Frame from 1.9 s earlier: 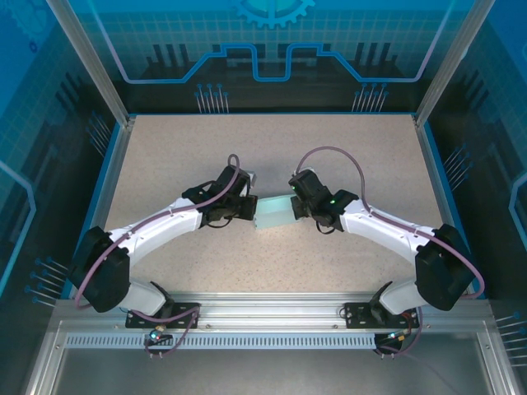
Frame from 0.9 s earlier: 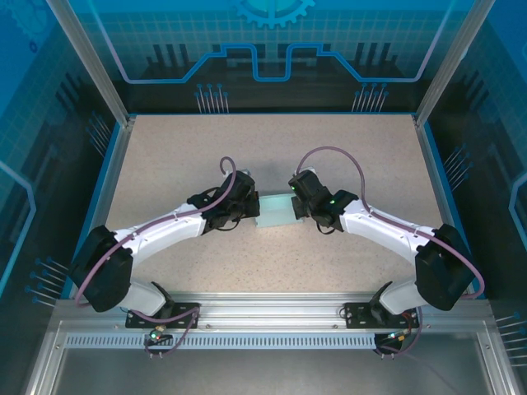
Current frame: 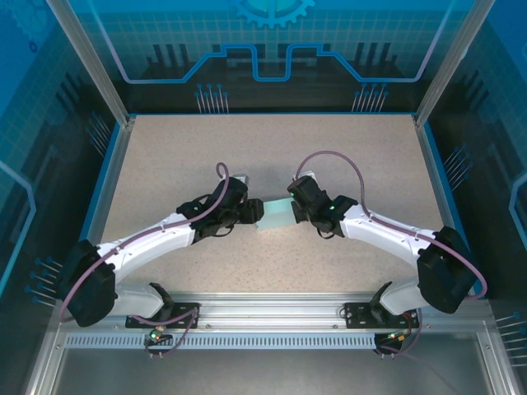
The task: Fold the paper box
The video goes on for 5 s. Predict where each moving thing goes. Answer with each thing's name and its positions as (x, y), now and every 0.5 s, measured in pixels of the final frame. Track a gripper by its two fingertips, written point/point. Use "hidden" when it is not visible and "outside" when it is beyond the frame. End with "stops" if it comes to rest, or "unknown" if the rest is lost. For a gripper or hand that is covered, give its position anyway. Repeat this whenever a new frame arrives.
robot's left gripper: (245, 208)/(259, 208) (240, 201)/(257, 199) (247, 205)/(261, 203) (255, 208)/(266, 205) (255, 207)/(266, 205) (254, 209)/(265, 207) (257, 211)/(264, 210) stops
robot's right gripper: (306, 201)/(306, 201) (306, 202)/(306, 202) (306, 203)/(306, 202) (304, 206)/(313, 203) (310, 194)/(322, 192) (306, 199)/(315, 198) (305, 202)/(311, 202) (303, 202)/(311, 202) (305, 205)/(309, 205) (303, 206)/(312, 207) (305, 213)/(313, 214)

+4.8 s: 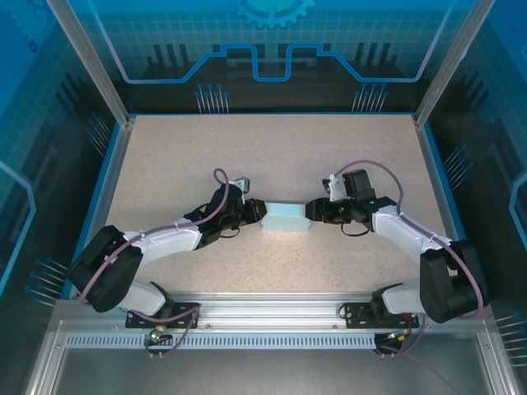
light blue paper box: (287, 216) (281, 198) (276, 181) (273, 176) (275, 188) stops
robot's left gripper: (261, 210)/(265, 209) (261, 209)/(265, 208) (253, 188)/(258, 186) (250, 173)/(255, 171) (251, 201)/(258, 200) (245, 202)/(258, 199) (199, 171)/(226, 170) (158, 188)/(189, 184) (170, 185)/(198, 184) stops
robot's right gripper: (305, 213)/(314, 214) (306, 212)/(312, 213) (299, 185)/(303, 186) (293, 178)/(298, 178) (294, 196)/(301, 195) (304, 196)/(314, 194) (332, 172)/(360, 166) (354, 196)/(384, 196) (346, 186)/(376, 184) (342, 187)/(369, 183) (340, 186)/(368, 182)

